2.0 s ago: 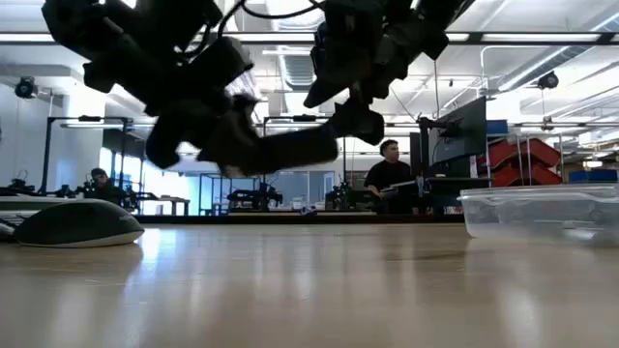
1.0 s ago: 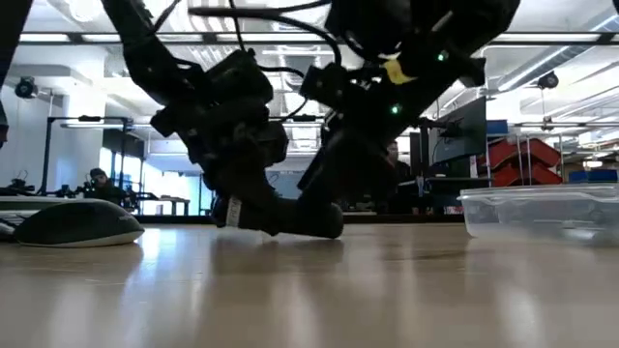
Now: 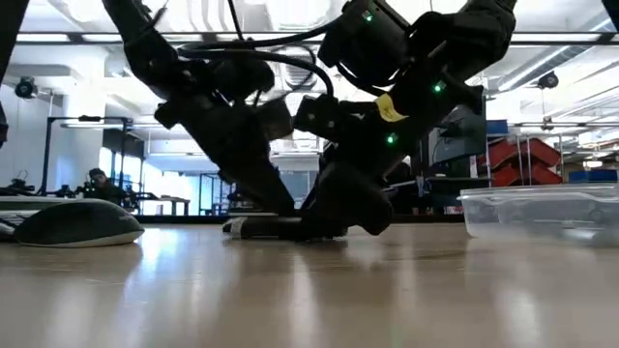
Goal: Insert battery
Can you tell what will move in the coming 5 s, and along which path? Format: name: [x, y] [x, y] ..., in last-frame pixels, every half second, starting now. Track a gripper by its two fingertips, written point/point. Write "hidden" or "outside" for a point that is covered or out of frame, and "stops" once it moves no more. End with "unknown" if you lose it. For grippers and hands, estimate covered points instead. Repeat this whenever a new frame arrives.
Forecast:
left gripper: [290, 216]/[295, 207] [279, 216]/[283, 209] [267, 216]/[271, 210] [258, 216]/[262, 212] [256, 217]/[260, 214] stops
right gripper: [295, 240]/[300, 214] [288, 231]/[289, 212] [280, 222]/[279, 211] [276, 217]/[272, 211] [282, 226]/[280, 217] [292, 232]/[291, 220] [311, 228]/[309, 218] [320, 221]/[318, 215] [310, 220]/[308, 215] [335, 191]/[329, 183] [433, 160]/[416, 152]

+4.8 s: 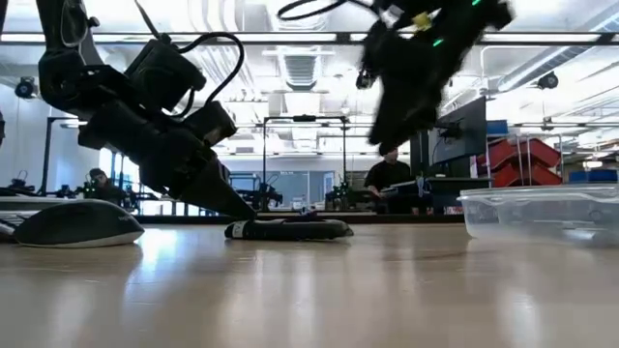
small cylindrical battery: [560, 229] [560, 229] [560, 229] [560, 229] [556, 230] [547, 231] [542, 232] [539, 233] [537, 233] [486, 198] [402, 141]
small cylindrical battery: [578, 234] [578, 234] [578, 234] [578, 234] [575, 234] [566, 236] [561, 236] [559, 236] [559, 236] [556, 236] [551, 237]
right gripper: [383, 155]/[370, 143] [507, 167]/[486, 164] [522, 187]/[496, 184] [526, 213]/[500, 208] [540, 225]/[513, 222] [542, 232]/[511, 229] [532, 231]/[502, 229] [521, 233]/[489, 229] [513, 235]/[495, 231] [463, 198]/[453, 194] [382, 137]/[375, 131]

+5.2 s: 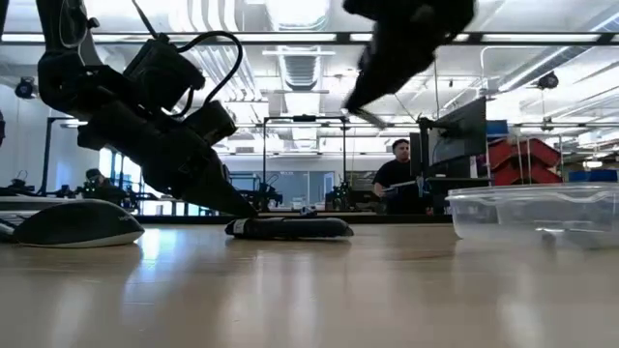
small cylindrical battery: [368, 118] [337, 162] [306, 206] [301, 217] [303, 221] hidden hidden hidden hidden hidden hidden
right gripper: [350, 112]/[344, 106] [320, 156]/[314, 149] [289, 199]/[284, 192] [294, 211]/[289, 204] [308, 214]/[304, 208] [367, 211]/[357, 206] [458, 203]/[435, 199] [548, 196]/[513, 193] [562, 208]/[529, 206] [558, 225]/[528, 224] [554, 232]/[523, 231]

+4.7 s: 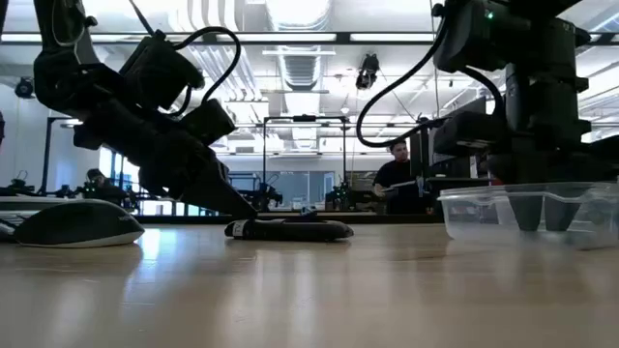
clear plastic container: [530, 215] [530, 215] [527, 215] [523, 215] [513, 215] [487, 213] [477, 213] stops
small cylindrical battery: [545, 237] [542, 237] [536, 236] [529, 237] [517, 230] [486, 207] [419, 162] [345, 142] [317, 188] [309, 213] [307, 217]
right gripper: [556, 232]/[528, 231] [553, 232]/[519, 230] [523, 217]/[492, 212] [512, 221]/[492, 217] [513, 230]/[502, 228] [485, 205]/[476, 203] [411, 160]/[404, 156] [336, 139]/[329, 133] [305, 183]/[298, 176] [298, 209]/[292, 203] [301, 215]/[296, 210]

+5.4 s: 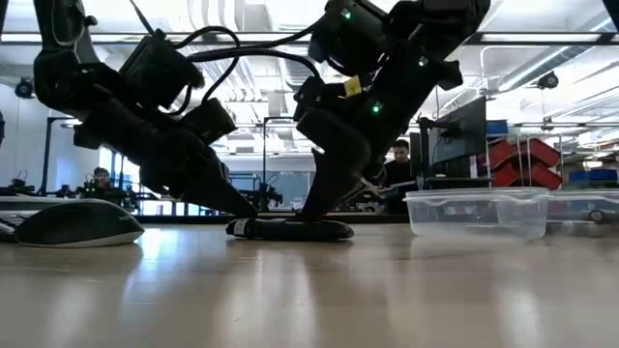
left gripper: [253, 218]/[258, 215] [260, 211]/[265, 207] [287, 171]/[291, 165] [295, 202]/[300, 197] [295, 209]/[300, 204] [283, 180]/[287, 174] [258, 143]/[262, 138] [241, 138]/[245, 133] [240, 143]/[243, 137] [242, 139]/[245, 133] [242, 139]/[245, 133]
right gripper: [304, 219]/[299, 216] [305, 221]/[300, 217] [305, 221]/[300, 217] [306, 221]/[301, 217] [307, 213]/[302, 209] [307, 193]/[302, 188] [308, 188]/[303, 184] [374, 181]/[367, 177] [445, 178]/[438, 175] [486, 204]/[479, 201] [479, 214]/[472, 211]

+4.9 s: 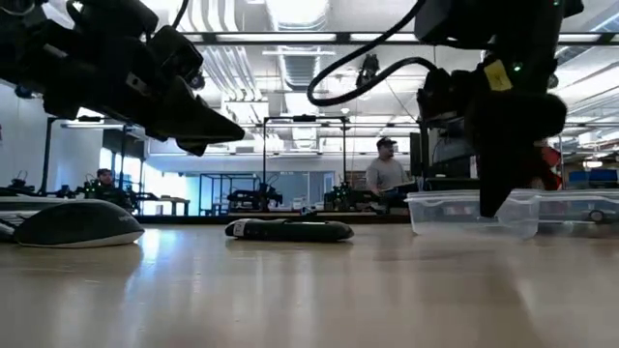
clear plastic container: [474, 213] [454, 212] [434, 212] stops
left gripper: [242, 138]/[246, 132] [240, 141]/[244, 135] [239, 144]/[243, 138] [236, 154]/[240, 149] [232, 167]/[236, 161] [233, 166]/[237, 160] [235, 165]/[239, 159] stops
right gripper: [489, 217]/[482, 215] [439, 198]/[432, 195] [388, 179]/[383, 175] [335, 187]/[330, 183] [281, 203]/[277, 198] [289, 214]/[281, 206] [297, 224]/[286, 213] [304, 231]/[292, 218] [309, 219]/[300, 210] [315, 208]/[309, 201] [305, 203]/[299, 198]

